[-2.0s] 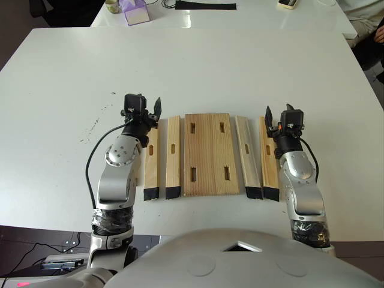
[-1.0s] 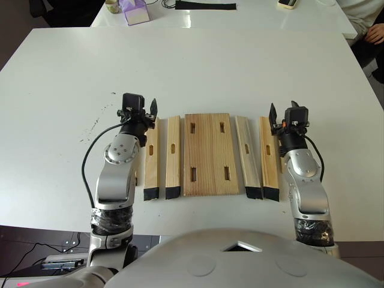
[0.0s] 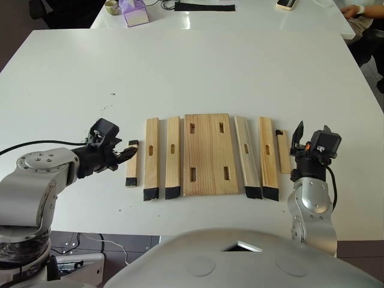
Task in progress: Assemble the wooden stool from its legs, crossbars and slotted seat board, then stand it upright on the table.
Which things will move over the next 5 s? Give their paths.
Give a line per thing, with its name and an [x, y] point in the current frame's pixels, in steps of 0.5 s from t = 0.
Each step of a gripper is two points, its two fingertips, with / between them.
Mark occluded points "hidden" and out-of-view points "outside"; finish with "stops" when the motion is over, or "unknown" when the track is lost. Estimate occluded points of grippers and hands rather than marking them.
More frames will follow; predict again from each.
short wooden crossbar with two black ends: [132, 163] [132, 163] [130, 161] [127, 142] [156, 76] [200, 67] [239, 118] [243, 119] [250, 118] [268, 121] [291, 136]
left gripper: [119, 140]/[137, 149] [124, 170]/[142, 175] [121, 164]/[135, 166] [120, 147]/[132, 147] [146, 92]/[157, 97] [184, 84]/[192, 95] [217, 124]/[221, 142] [220, 124]/[224, 141] [220, 124]/[224, 141] [204, 122]/[212, 141] [201, 115]/[212, 132]
right gripper: [302, 121]/[325, 125] [307, 107]/[332, 110] [302, 106]/[326, 107] [305, 100]/[330, 101] [282, 89]/[301, 86] [256, 102]/[263, 89] [238, 133]/[233, 107] [236, 127]/[232, 105] [239, 122]/[237, 108] [258, 126]/[260, 112] [283, 142]/[284, 129]

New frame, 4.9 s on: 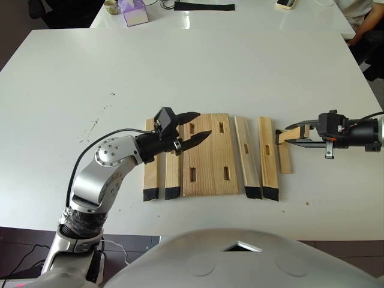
short wooden crossbar with two black ends: [293, 135] [286, 140] [281, 143] [280, 144] [278, 144] [276, 144] [276, 145] [278, 145] [279, 145] [280, 145] [288, 145]
right gripper: [284, 141]/[286, 128] [278, 146]/[279, 133] [273, 149]/[274, 136] [271, 149]/[272, 137] [270, 148]/[269, 138] [267, 148]/[267, 137] [264, 153]/[267, 141] [266, 143]/[273, 126] [263, 110]/[272, 90] [249, 121]/[257, 105] [248, 91]/[257, 74]

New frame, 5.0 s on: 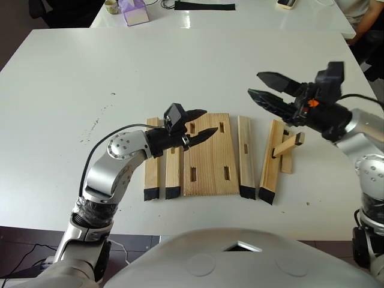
short wooden crossbar with two black ends: [288, 145] [281, 144] [281, 144] [280, 141] [277, 133] [273, 130] [269, 129] [271, 128] [275, 125] [295, 81] [291, 23]
wooden leg with black tip: [272, 161] [271, 161] [271, 160] [270, 158] [270, 151] [267, 148] [263, 146] [264, 146] [265, 144] [274, 101] [235, 55]
left gripper: [208, 112]/[218, 128] [200, 108]/[212, 124] [200, 108]/[212, 124] [200, 109]/[212, 124] [200, 109]/[212, 124] [195, 110]/[208, 124] [189, 113]/[203, 125] [191, 107]/[205, 120] [192, 108]/[206, 121] [184, 100]/[199, 110] [201, 56]/[217, 76]
right gripper: [248, 91]/[257, 74] [248, 181]/[248, 163] [254, 194]/[254, 176] [260, 200]/[260, 182] [268, 193]/[267, 176] [270, 181]/[275, 166] [270, 168]/[282, 154] [263, 164]/[278, 154] [266, 158]/[281, 150] [272, 121]/[290, 114] [263, 94]/[276, 74]

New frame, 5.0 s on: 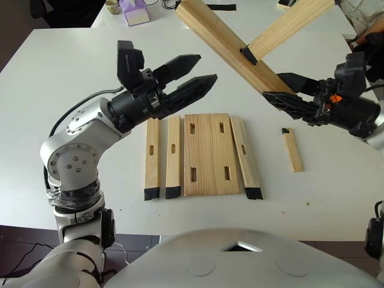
short wooden crossbar with two black ends: [291, 23] [296, 23] [284, 29] [288, 41] [266, 41] [229, 88] [213, 135] [214, 151] [214, 159] [213, 161] [212, 157]
wooden leg with black tip: [235, 55] [223, 56] [200, 60] [201, 69] [197, 60] [175, 91] [164, 136] [166, 152] [167, 159] [168, 161] [168, 155]
slotted wooden seat board: [209, 154] [209, 154] [209, 154] [209, 154] [209, 154] [209, 154] [209, 154] [209, 154] [209, 154] [207, 151] [206, 147]
left gripper: [201, 56]/[217, 76] [213, 58]/[230, 82] [230, 52]/[243, 81] [233, 75]/[249, 93] [224, 71]/[239, 84] [197, 99]/[207, 116] [187, 134]/[192, 153] [189, 147]/[194, 168] [191, 154]/[194, 174] [191, 156]/[193, 175] [185, 153]/[189, 172]
right gripper: [263, 94]/[276, 74] [263, 103]/[272, 81] [248, 112]/[255, 89] [246, 123]/[252, 98] [249, 142]/[252, 121] [260, 157]/[264, 140] [264, 157]/[271, 140] [264, 154]/[271, 138] [263, 153]/[269, 137] [261, 154]/[268, 137] [261, 157]/[269, 141]

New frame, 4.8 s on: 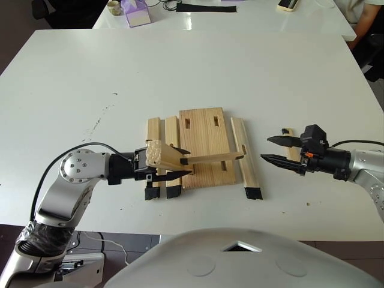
short wooden crossbar with two black ends: [212, 158] [211, 154] [209, 149] [208, 145] stops
wooden leg with black tip: [168, 158] [167, 152] [166, 145] [166, 140] stops
wooden leg with black tip: [153, 158] [153, 158] [153, 158] [152, 158] [152, 158] [140, 136] [143, 137] [145, 138] [139, 113] [138, 25] [209, 32]
slotted wooden seat board: [206, 148] [207, 145] [208, 141] stops
left gripper: [191, 153]/[193, 172] [176, 153]/[182, 171] [162, 153]/[172, 171] [148, 154]/[162, 172] [138, 160]/[154, 176] [112, 131]/[129, 146] [125, 135]/[142, 147] [138, 139]/[154, 148] [129, 118]/[144, 122] [127, 36]/[146, 43] [190, 31]/[212, 61]
right gripper: [260, 155]/[267, 139] [263, 159]/[271, 143] [266, 162]/[275, 148] [268, 165]/[278, 151] [267, 165]/[278, 152] [264, 164]/[276, 152] [263, 164]/[275, 151] [262, 163]/[273, 150] [267, 156]/[279, 143] [289, 118]/[300, 100] [288, 65]/[293, 34]

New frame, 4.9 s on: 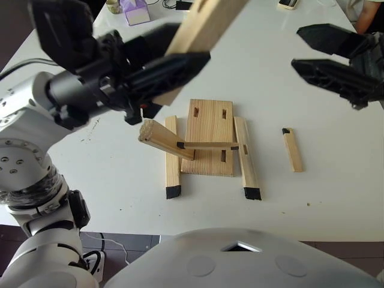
short wooden crossbar with two black ends: [208, 145] [208, 145] [208, 145] [208, 145] [208, 145] [208, 145] [203, 146] [196, 146] [196, 146] [197, 145] [199, 145]
wooden leg with black tip: [165, 141] [165, 141] [165, 141] [165, 141] [164, 141] [165, 141] [161, 139] [153, 137] [153, 136] [156, 136] [158, 137]
wooden leg with black tip: [203, 29] [236, 43] [269, 57] [281, 64] [294, 69] [285, 107] [268, 135] [257, 145] stops
left gripper: [187, 26]/[211, 56] [199, 51]/[219, 82] [212, 76]/[227, 109] [217, 86]/[229, 117] [169, 33]/[187, 45] [142, 73]/[156, 87] [152, 127]/[160, 149] [161, 137]/[170, 156] [165, 141]/[175, 159] [168, 142]/[179, 162] [169, 143]/[180, 162]
right gripper: [292, 62]/[297, 32] [274, 75]/[275, 44] [257, 87]/[253, 56] [245, 95]/[242, 63] [261, 94]/[265, 68] [264, 123]/[269, 102] [251, 149]/[255, 129] [241, 157]/[244, 137] stops

